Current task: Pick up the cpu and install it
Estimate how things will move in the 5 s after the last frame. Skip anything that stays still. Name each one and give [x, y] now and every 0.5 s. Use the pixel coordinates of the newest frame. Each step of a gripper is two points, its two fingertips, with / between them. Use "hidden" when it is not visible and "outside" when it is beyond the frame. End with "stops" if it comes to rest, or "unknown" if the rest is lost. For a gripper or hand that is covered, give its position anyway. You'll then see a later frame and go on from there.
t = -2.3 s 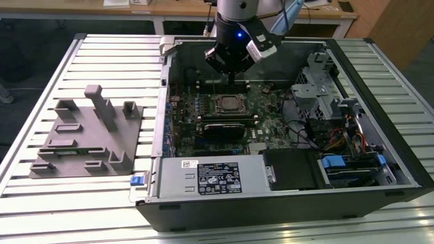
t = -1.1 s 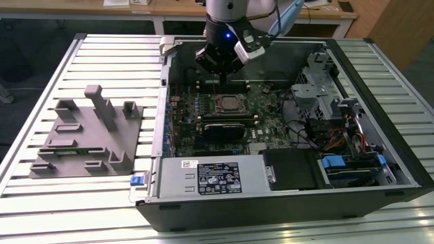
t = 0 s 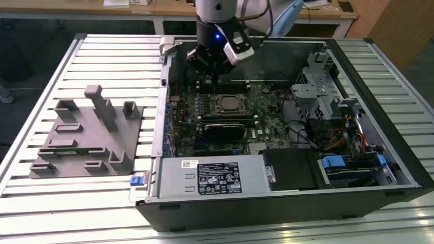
metal CPU socket lever: [214, 86] [214, 86] [214, 86] [214, 86] [214, 86] [214, 86] [214, 86] [215, 86] [218, 86] [224, 88] [227, 89]

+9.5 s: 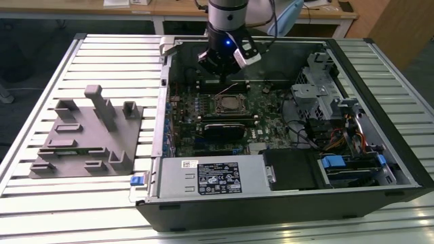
black robot gripper: [221, 83]/[224, 83] [223, 84]/[225, 84] [224, 85]/[227, 85] [226, 86]/[229, 86] [227, 86]/[229, 86] [228, 87]/[230, 87] [228, 87]/[231, 87] [229, 88]/[231, 88] [230, 89]/[233, 89] stops

